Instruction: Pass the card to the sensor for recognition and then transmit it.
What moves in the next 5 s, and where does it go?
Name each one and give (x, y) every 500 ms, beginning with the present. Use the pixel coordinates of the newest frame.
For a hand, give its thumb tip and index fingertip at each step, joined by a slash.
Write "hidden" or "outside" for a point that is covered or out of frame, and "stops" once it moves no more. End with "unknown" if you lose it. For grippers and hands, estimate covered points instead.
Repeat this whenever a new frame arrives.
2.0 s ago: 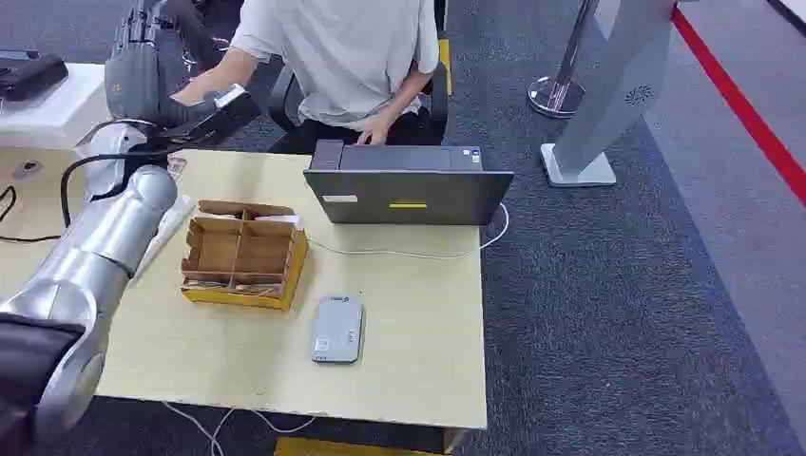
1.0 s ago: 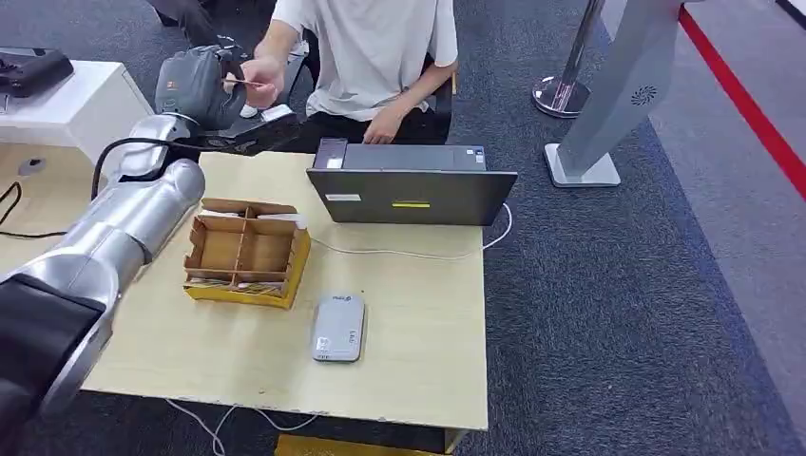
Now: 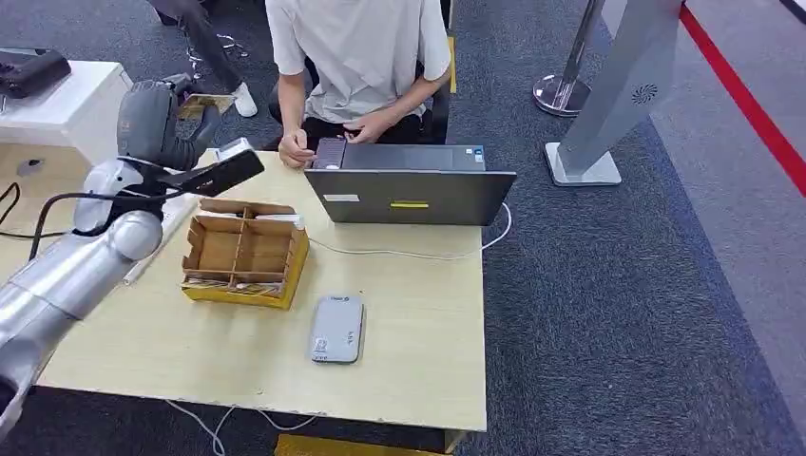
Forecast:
tan printed card: (206, 105) (212, 176) (326, 237) (371, 268) stops
gray robot hand: (213, 108)/(196, 86) (214, 180)/(209, 164) (324, 241)/(322, 227) (373, 273)/(374, 260) stops
human hand on the left: (311, 154)/(302, 164) (302, 161)/(297, 173) (301, 171)/(306, 185) (310, 160)/(305, 174) (301, 156)/(298, 169) (271, 118)/(281, 129) (265, 119)/(276, 129) (265, 129)/(275, 139) (266, 139)/(273, 149) (276, 151)/(282, 160) (277, 158)/(284, 166)
human hand on the right: (345, 126)/(349, 140) (332, 135)/(339, 142) (341, 131)/(344, 141) (365, 135)/(374, 144) (348, 125)/(351, 136) (318, 97)/(310, 103) (309, 67)/(298, 75) (304, 37)/(293, 47) (300, 6)/(287, 19) (315, 13)/(304, 23) (321, 15)/(311, 25)

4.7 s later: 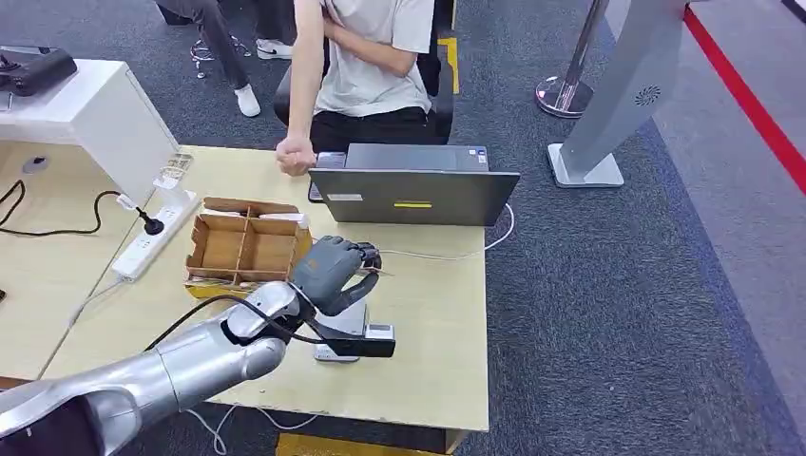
tan printed card: (374, 271) (374, 271) (374, 271) (374, 271) (374, 271) (374, 271) (374, 271) (374, 271) (374, 271) (386, 307) (379, 339)
gray robot hand: (375, 275)/(377, 262) (375, 275)/(377, 262) (375, 275)/(377, 262) (375, 275)/(377, 262) (375, 275)/(377, 262) (375, 275)/(377, 262) (375, 275)/(377, 262) (375, 275)/(377, 262) (375, 275)/(377, 262) (385, 309)/(389, 297) (380, 341)/(382, 329)

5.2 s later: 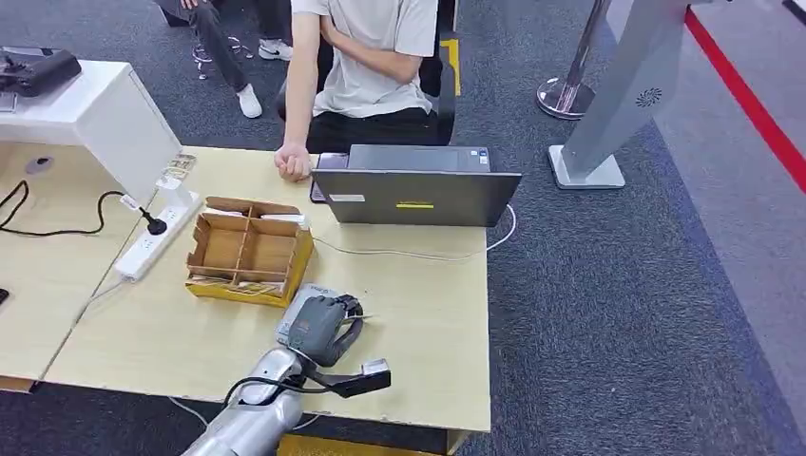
tan printed card: (355, 317) (358, 317) (330, 353) (277, 343) (258, 347) (264, 329) (272, 314) (292, 320) (287, 333) (286, 330) (292, 305)
gray robot hand: (359, 321)/(358, 309) (360, 322)/(358, 310) (332, 357)/(329, 345) (284, 344)/(278, 331) (265, 347)/(260, 334) (265, 332)/(261, 318) (272, 319)/(268, 305) (293, 325)/(291, 310) (285, 338)/(284, 323) (282, 337)/(281, 322) (287, 312)/(285, 297)
human hand on the left: (278, 163)/(283, 170) (280, 163)/(285, 170) (283, 164)/(286, 171) (282, 161)/(286, 168) (244, 185)/(261, 197) (252, 189)/(257, 199) (262, 188)/(257, 196) (262, 189)/(258, 198) (262, 189)/(259, 198) (260, 187)/(258, 197) (256, 182)/(254, 194)
human hand on the right: (326, 18)/(316, 28) (327, 23)/(317, 30) (316, 38)/(306, 47) (316, 56)/(305, 61) (394, 129)/(397, 138) (417, 146)/(424, 155) stops

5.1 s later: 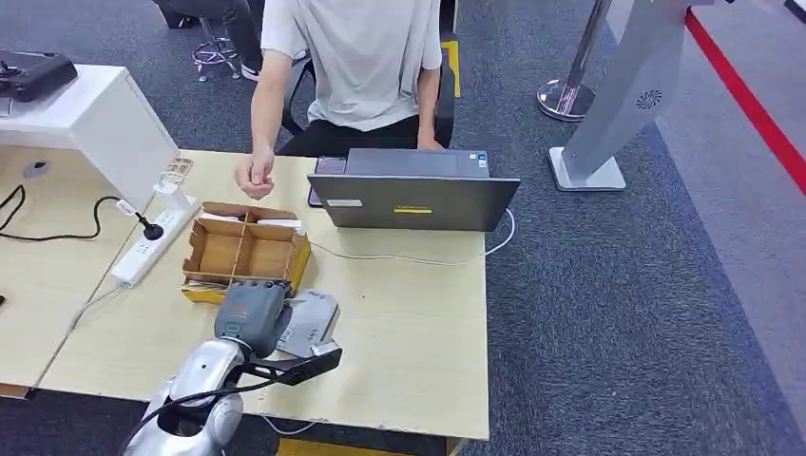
tan printed card: (293, 300) (297, 302) (290, 283) (238, 193) (194, 159) (219, 167) (250, 171) (250, 176) (243, 179) stops
gray robot hand: (288, 307)/(286, 292) (293, 309)/(292, 294) (286, 290)/(285, 274) (231, 198)/(225, 180) (188, 174)/(181, 144) (211, 223)/(209, 155) (250, 304)/(259, 226) (254, 358)/(270, 282) (240, 349)/(250, 274) (234, 323)/(240, 252) (235, 315)/(239, 250)
human hand on the left: (256, 181)/(253, 194) (263, 190)/(259, 200) (264, 195)/(263, 206) (232, 181)/(251, 207) (190, 160)/(199, 173) (207, 166)/(209, 174) (236, 165)/(227, 171) (243, 174)/(232, 181) (255, 179)/(245, 185) (273, 168)/(266, 174) (274, 169)/(267, 175)

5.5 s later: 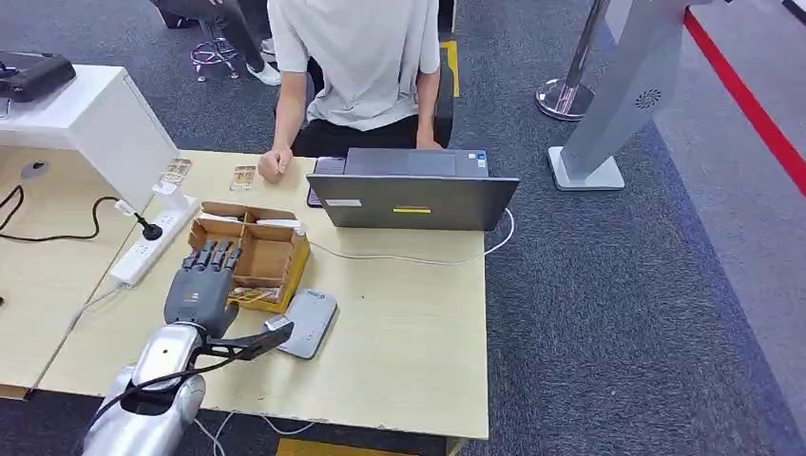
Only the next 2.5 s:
tan printed card: (251, 295) (252, 274) (249, 228) (247, 182) (231, 166) (233, 180)
gray robot hand: (236, 306)/(238, 249) (239, 277)/(236, 255) (235, 234)/(232, 214) (231, 191)/(227, 174) (213, 179)/(210, 161) (236, 213)/(231, 151)
human hand on the left: (276, 170)/(268, 176) (270, 164)/(266, 178) (253, 151)/(256, 181) (236, 137)/(246, 185) (224, 159)/(222, 174) (233, 177)/(226, 184)

